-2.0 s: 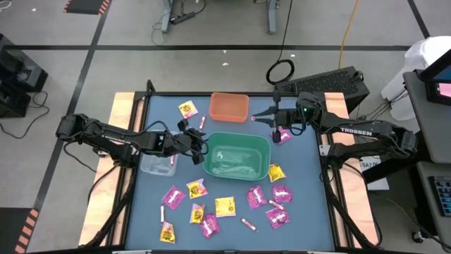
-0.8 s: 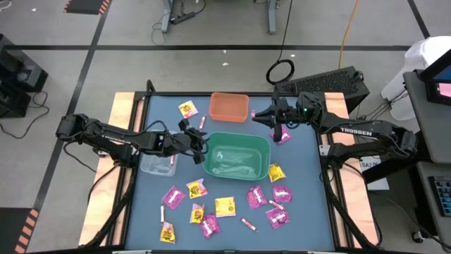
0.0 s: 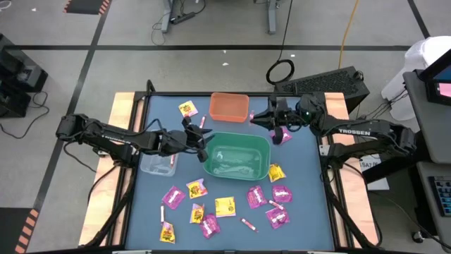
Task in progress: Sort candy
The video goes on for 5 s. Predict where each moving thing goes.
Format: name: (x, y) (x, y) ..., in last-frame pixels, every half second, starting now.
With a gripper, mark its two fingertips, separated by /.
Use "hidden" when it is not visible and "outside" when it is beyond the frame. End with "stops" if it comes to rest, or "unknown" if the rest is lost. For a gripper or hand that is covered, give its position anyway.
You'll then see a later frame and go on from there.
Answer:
pink and white candy roll: (251, 118) (239, 131) (233, 134) (232, 135) (231, 135) (231, 135) (229, 133) (202, 133) (173, 154) hidden hidden
robot's left gripper: (213, 130)/(215, 136) (222, 138)/(223, 144) (227, 135)/(230, 146) (231, 135)/(233, 144) (233, 135)/(234, 141) (234, 137)/(234, 140) (230, 133)/(231, 136) (200, 137)/(201, 139) (169, 158)/(171, 159) (161, 157)/(164, 158) (160, 160)/(163, 161)
robot's right gripper: (250, 120)/(250, 119) (237, 133)/(237, 132) (231, 136)/(231, 135) (231, 136)/(231, 135) (231, 137)/(231, 135) (231, 136)/(231, 134) (231, 137)/(231, 127) (232, 133)/(233, 123) stops

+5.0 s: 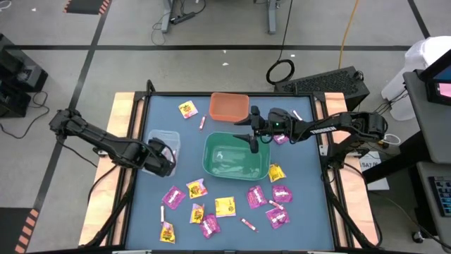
robot's left gripper: (160, 160)/(163, 161) (160, 155)/(167, 160) (177, 124)/(183, 132) (185, 106)/(192, 110) (194, 108)/(201, 112) (200, 112)/(207, 116) (199, 113)/(206, 117) (200, 118)/(207, 122) (199, 121)/(207, 125) (202, 123)/(204, 124) (201, 120)/(203, 121)
robot's right gripper: (233, 135)/(234, 124) (236, 136)/(236, 125) (247, 132)/(247, 120) (248, 122)/(250, 110) (248, 121)/(250, 109) (245, 122)/(248, 111) (245, 116)/(249, 105) stops

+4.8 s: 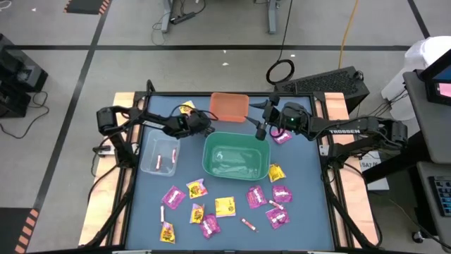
pink and white candy roll: hidden hidden hidden hidden (191, 126) (190, 129) (190, 130) (190, 129) (189, 127) (187, 128) (178, 141)
robot's left gripper: (202, 122)/(204, 123) (195, 115)/(197, 116) (198, 111)/(199, 113) (197, 122)/(197, 124) (189, 125)/(189, 127) (188, 129)/(188, 132) (188, 129)/(188, 131) (188, 126)/(188, 129) (188, 127)/(188, 129) (188, 130)/(188, 132) (176, 141)/(177, 143)
robot's right gripper: (245, 116)/(249, 105) (245, 119)/(249, 108) (245, 124)/(248, 113) (247, 128)/(250, 117) stops

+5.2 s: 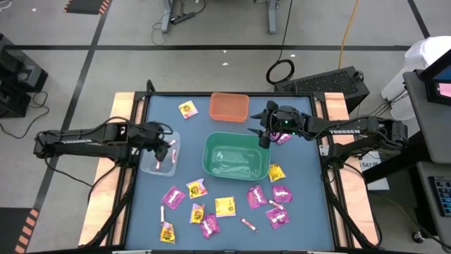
pink and white candy roll: (171, 144) (164, 146) (167, 155) stops
robot's left gripper: (169, 144)/(170, 146) (162, 146)/(164, 147) (165, 146)/(169, 148) (181, 135)/(184, 139) (198, 135)/(201, 140) (207, 138)/(209, 144) (211, 142)/(213, 147) (211, 142)/(213, 147) (212, 144)/(213, 150) stops
robot's right gripper: (248, 128)/(250, 118) (247, 128)/(250, 117) (249, 126)/(252, 116) (269, 105)/(276, 96) (281, 96)/(289, 89) (288, 103)/(296, 97) (291, 108)/(298, 104) (293, 111)/(301, 107) (293, 114)/(301, 111) (292, 117)/(300, 113) (290, 120)/(294, 118)

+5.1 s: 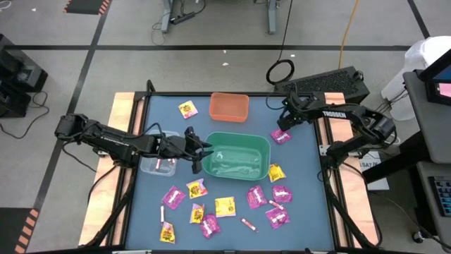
pink and white candy roll: hidden hidden hidden hidden hidden (261, 111) (251, 123) (244, 139) (242, 147) (239, 144) (236, 140)
robot's left gripper: (212, 146)/(213, 152) (212, 146)/(213, 152) (212, 146)/(213, 152) (212, 146)/(213, 152) (212, 146)/(213, 152) (214, 144)/(216, 150) (218, 138)/(220, 144) (219, 146)/(219, 153) stops
robot's right gripper: (290, 120)/(294, 118) (291, 118)/(291, 118) (289, 118)/(290, 118) (285, 122)/(291, 119) (285, 121)/(286, 120) (270, 112)/(271, 111) (250, 129)/(250, 127) (243, 144)/(243, 142) (243, 149)/(243, 147) (243, 148)/(243, 146) (240, 146)/(240, 144)

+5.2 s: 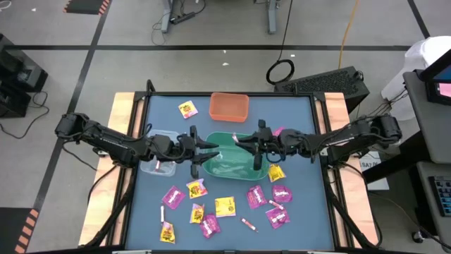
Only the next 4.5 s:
pink and white candy roll: (235, 139) (234, 145) (234, 151) (234, 151) (234, 151) (232, 149) hidden hidden hidden hidden
robot's left gripper: (219, 147)/(219, 153) (219, 145)/(219, 152) (224, 147)/(224, 155) (237, 145)/(238, 158) (239, 148)/(240, 156) (239, 151)/(239, 154) (224, 144)/(225, 146) (189, 140)/(190, 142) (170, 142)/(171, 144) (167, 141)/(171, 144)
robot's right gripper: (236, 142)/(236, 140) (235, 149)/(234, 147) (235, 154)/(235, 152) (235, 154)/(235, 152) (235, 151)/(235, 149) (235, 153)/(234, 148) (235, 156)/(235, 146) (240, 155)/(240, 145) stops

